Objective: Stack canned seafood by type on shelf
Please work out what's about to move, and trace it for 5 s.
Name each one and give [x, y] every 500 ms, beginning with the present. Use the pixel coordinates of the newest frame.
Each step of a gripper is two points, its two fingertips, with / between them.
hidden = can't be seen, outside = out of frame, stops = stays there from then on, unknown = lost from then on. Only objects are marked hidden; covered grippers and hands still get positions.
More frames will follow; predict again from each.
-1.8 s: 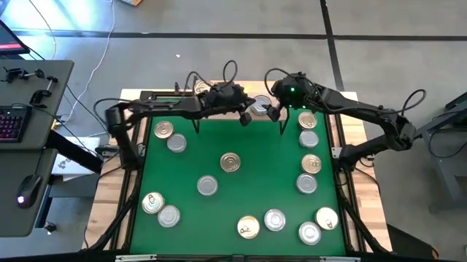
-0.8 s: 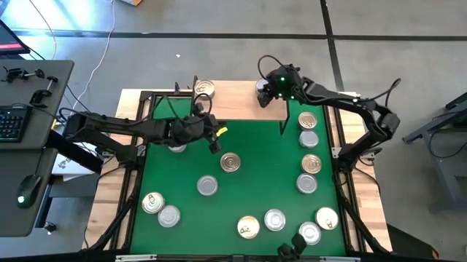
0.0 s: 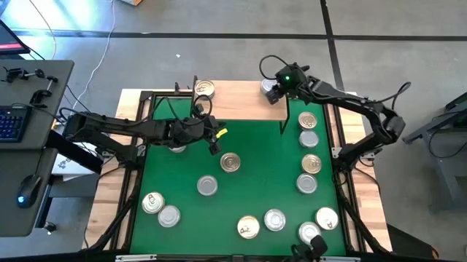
robot's left gripper: [226, 123]/[226, 123] [226, 123]/[226, 123] [225, 124]/[225, 124] [225, 126]/[225, 126] [218, 155]/[218, 155] [213, 162]/[213, 162] [220, 165]/[220, 165] [230, 167]/[230, 167] [221, 166]/[221, 166] [221, 166]/[221, 166] [217, 168]/[217, 168]
robot's right gripper: [273, 86]/[279, 83] [268, 86]/[273, 82] [272, 86]/[277, 83] [264, 86]/[269, 81] [254, 160]/[254, 154] [250, 175]/[250, 167] [239, 170]/[239, 153] [228, 172]/[228, 156] [231, 173]/[232, 157] [235, 171]/[236, 154] [229, 170]/[230, 153]

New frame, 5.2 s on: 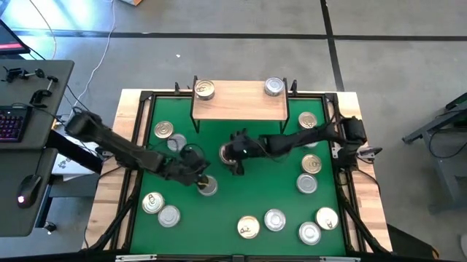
gold pull-tab can: [229, 154] [230, 109] [233, 98] [231, 98] [231, 99] [231, 100] [230, 100] [229, 100] [229, 100] [226, 93] [225, 90]
robot's left gripper: [210, 163]/[210, 163] [213, 135]/[213, 135] [215, 106]/[215, 106] [220, 105]/[220, 105] [224, 100]/[224, 100] [223, 99]/[223, 99] [226, 108]/[226, 108] [224, 107]/[224, 107] [219, 99]/[219, 99] [211, 105]/[211, 105] [210, 106]/[210, 106]
robot's right gripper: [222, 160]/[223, 142] [221, 112]/[225, 94] [222, 106]/[225, 89] [220, 107]/[222, 90] [219, 108]/[221, 91] [217, 106]/[220, 87] [242, 95]/[249, 78] [240, 99]/[246, 86] [236, 107]/[239, 92] [229, 100]/[231, 92] [226, 96]/[229, 88]

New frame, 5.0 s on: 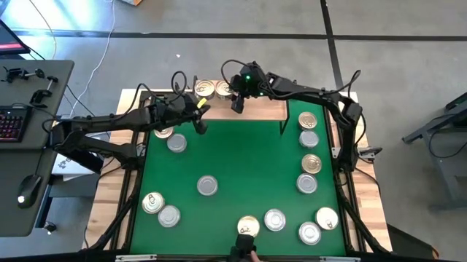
silver can: [207, 186] [207, 186] [207, 186] [207, 186] [207, 186] [207, 186] [207, 186] [210, 184] [215, 181] [223, 169] [238, 144]
robot's left gripper: [210, 106]/[210, 106] [205, 101]/[205, 101] [202, 99]/[202, 99] [199, 95]/[199, 95] [211, 122]/[211, 122] [204, 169]/[204, 169] [191, 188]/[191, 188] [201, 188]/[201, 188] [206, 183]/[206, 183] [199, 183]/[199, 183] [220, 175]/[220, 175]
robot's right gripper: [226, 96]/[229, 88] [226, 93]/[229, 85] [228, 130]/[229, 120] [240, 135]/[240, 125] [242, 172]/[242, 162] [247, 194]/[245, 184] [229, 193]/[227, 177] [217, 193]/[215, 175] [214, 192]/[213, 174] [227, 183]/[229, 166] [256, 130]/[265, 114]

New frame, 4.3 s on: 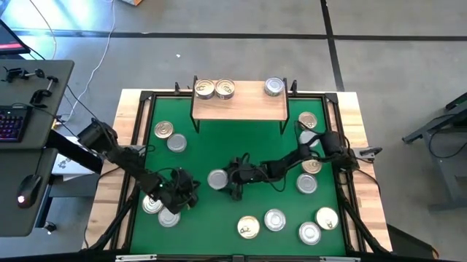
silver can: [217, 179] [232, 154] [247, 129] [262, 103] [260, 105] stops
robot's left gripper: [200, 183]/[200, 183] [207, 181]/[207, 181] [242, 156]/[242, 156] [251, 119]/[251, 119] [249, 110]/[249, 110] [253, 115]/[253, 115] [252, 110]/[252, 110] [250, 107]/[250, 107] [258, 113]/[258, 113] [258, 112]/[258, 112] [256, 108]/[256, 108]
robot's right gripper: [219, 189]/[219, 172] [245, 156]/[251, 139] [260, 113]/[270, 100] [258, 112]/[267, 99] [257, 112]/[265, 99] [255, 115]/[263, 101] [254, 114]/[262, 100] [257, 116]/[265, 101] [258, 117]/[266, 102] [257, 118]/[264, 103] [264, 115]/[272, 99]

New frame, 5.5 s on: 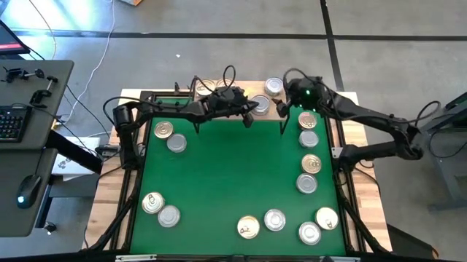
silver can: [260, 106] [259, 106] [258, 101] [257, 98] [256, 96] [255, 96] [255, 96] [255, 94] [255, 89] stops
robot's left gripper: [260, 104]/[260, 104] [264, 108]/[264, 108] [258, 102]/[258, 102] [255, 93]/[255, 93] [254, 94]/[254, 94] [227, 72]/[227, 72] [223, 77]/[223, 77] [224, 85]/[224, 85] [225, 87]/[225, 87] [225, 88]/[225, 88] [226, 84]/[226, 84]
robot's right gripper: [272, 98]/[284, 86] [269, 86]/[275, 80] [270, 89]/[275, 83] [270, 89]/[275, 84] [269, 87]/[274, 82] [260, 97]/[263, 91] [257, 102]/[260, 96] [257, 100]/[260, 93] [251, 91]/[256, 86] [252, 84]/[257, 79] [255, 87]/[259, 83]

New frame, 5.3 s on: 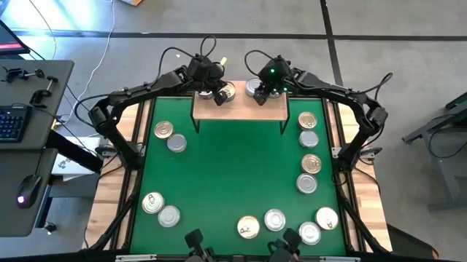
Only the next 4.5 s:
gold pull-tab can: [248, 227] [248, 227] [248, 227] [248, 227] [248, 227] [248, 227] [248, 227] [248, 227] [245, 211] [240, 182]
robot's left gripper: [227, 84]/[227, 84] [226, 90]/[226, 90] [226, 88]/[226, 88] [213, 92]/[213, 92] [211, 156]/[211, 156] [223, 178]/[223, 178] [233, 184]/[233, 184] stops
robot's right gripper: [257, 91]/[261, 86] [259, 92]/[264, 86] [257, 92]/[261, 86] [234, 128]/[236, 120] [249, 176]/[250, 167] [254, 192]/[253, 183] [256, 203]/[252, 186] [254, 228]/[247, 208] [239, 197]/[239, 180] [250, 189]/[252, 173]

